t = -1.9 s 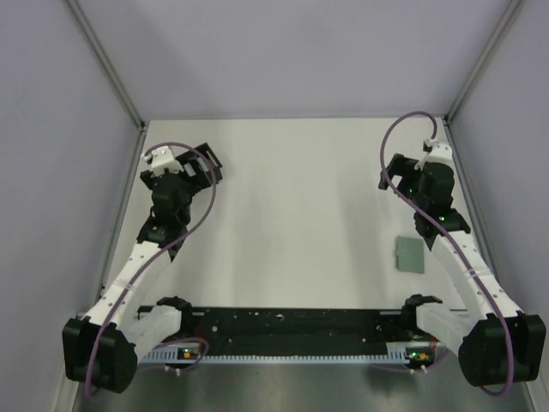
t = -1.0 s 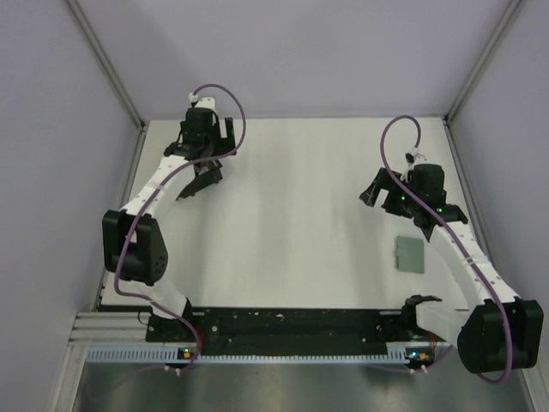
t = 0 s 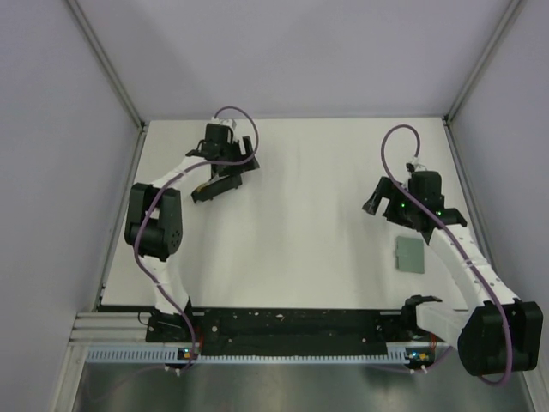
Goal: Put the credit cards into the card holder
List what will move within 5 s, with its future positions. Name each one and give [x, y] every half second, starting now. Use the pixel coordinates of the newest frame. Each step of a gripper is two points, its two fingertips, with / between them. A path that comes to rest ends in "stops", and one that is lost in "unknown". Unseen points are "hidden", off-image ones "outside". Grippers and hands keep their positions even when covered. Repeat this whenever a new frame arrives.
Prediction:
black tray of cards: [214, 178] [275, 183] [300, 185] [301, 185] [310, 194] [317, 202] stops
green card holder: [410, 255] [410, 255] [410, 255] [410, 255] [410, 255] [409, 255] [408, 254] [401, 253] [378, 252] [358, 251] [354, 251]
robot's left gripper: [238, 171]/[258, 166] [306, 181]/[325, 173] [304, 171]/[329, 170] [264, 152]/[286, 150] [276, 182]/[294, 179] [283, 185]/[302, 181] [303, 177]/[321, 174] [280, 174]/[300, 172] [279, 184]/[299, 182] [289, 202]/[310, 209] [302, 261]/[322, 269]
robot's right gripper: [364, 207]/[390, 216] [371, 213]/[398, 225] [357, 213]/[380, 226] [323, 216]/[344, 228] [307, 187]/[327, 201] [353, 183]/[376, 197] [419, 233]/[439, 258] [400, 242]/[418, 263] [375, 238]/[393, 255] [356, 245]/[372, 255] [351, 250]/[366, 260]

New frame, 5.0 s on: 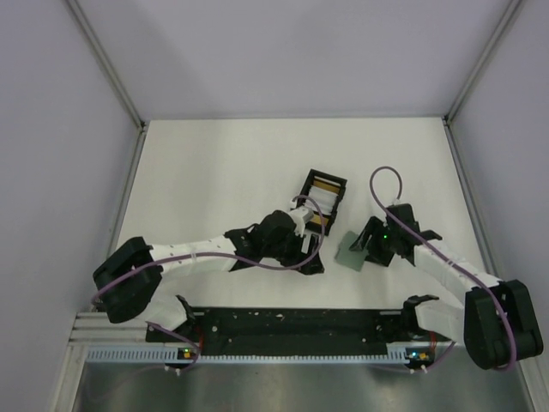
green card holder: [353, 251] [352, 249] [340, 255] [333, 252] [331, 246] [333, 245] [291, 243] [272, 254] [277, 261] [279, 265] [282, 268]
robot's left gripper: [303, 261]/[323, 269] [305, 252]/[326, 260] [298, 245]/[318, 249] [313, 253]/[327, 254] [315, 255]/[325, 255] [323, 253]/[323, 253] [278, 248]/[278, 248] [266, 259]/[266, 259] [271, 265]/[274, 267] [266, 267]/[285, 278] [258, 248]/[285, 258]
robot's right gripper: [352, 250]/[365, 259] [363, 253]/[363, 253] [352, 256]/[352, 257] [345, 253]/[345, 253] [343, 247]/[343, 247] [343, 244]/[347, 248] [349, 246]/[360, 252] [354, 246]/[365, 253] [356, 240]/[370, 246] [353, 228]/[367, 234] [338, 254]/[350, 256]

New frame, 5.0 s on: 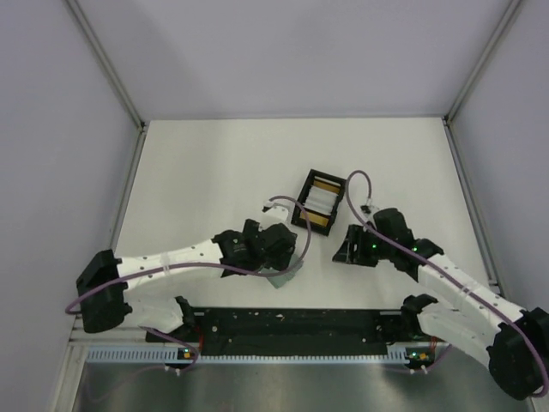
robot's left gripper: [255, 248]/[283, 256] [251, 267]/[276, 271] [263, 262]/[281, 264] [269, 261]/[281, 263] [270, 261]/[283, 262] [267, 267]/[282, 268] [274, 269]/[276, 269] [276, 268]/[276, 268] stops
robot's right gripper: [334, 258]/[346, 260] [303, 273]/[311, 272] [288, 267]/[295, 265] [285, 270]/[290, 269] [281, 271]/[289, 269] [289, 271]/[299, 268] [289, 271]/[297, 268] [293, 275]/[296, 273] [289, 277]/[293, 275] [289, 276]/[289, 276] [286, 287]/[286, 287]

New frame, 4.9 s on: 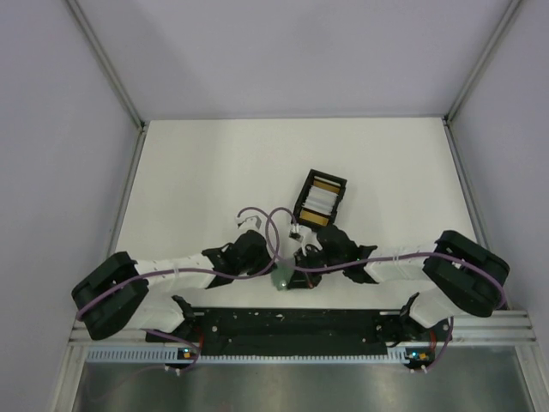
black tray of cards: [319, 202] [319, 202] [319, 202] [319, 202] [319, 202] [321, 204] [331, 215] [340, 227] stops
green card holder: [287, 273] [285, 269] [279, 265] [274, 265] [270, 263] stops
robot's left gripper: [274, 265]/[274, 265] [258, 263]/[263, 262] [243, 258]/[266, 255] [260, 262]/[260, 262] [257, 246]/[269, 245] [273, 201]/[293, 200] [287, 206]/[305, 205] [290, 213]/[307, 212] [293, 239]/[311, 239] [304, 244]/[320, 243] [310, 244]/[324, 243]
robot's right gripper: [286, 287]/[286, 287] [303, 284]/[307, 281] [303, 273]/[311, 273] [280, 258]/[288, 260] [287, 226]/[300, 227] [326, 178]/[344, 181] [343, 198]/[355, 199] [355, 214]/[371, 216] [338, 212]/[352, 211] [338, 218]/[352, 215] [336, 217]/[349, 214]

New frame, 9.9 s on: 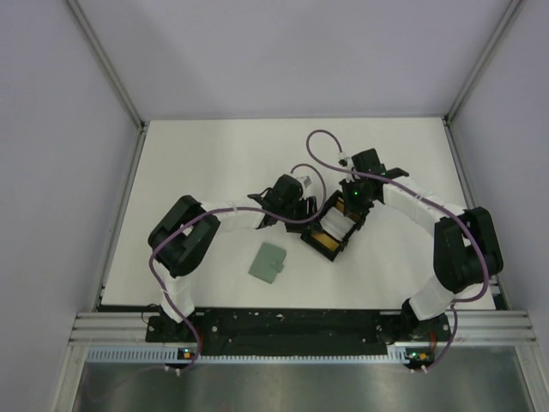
robot's right gripper: [345, 214]/[345, 214] [345, 214]/[346, 214] [336, 214]/[346, 210] [330, 215]/[342, 211] [333, 213]/[336, 212] [334, 217]/[339, 216] [333, 212]/[345, 209] [333, 212]/[342, 210] [332, 220]/[337, 219] [332, 207]/[338, 206] [331, 209]/[342, 206]

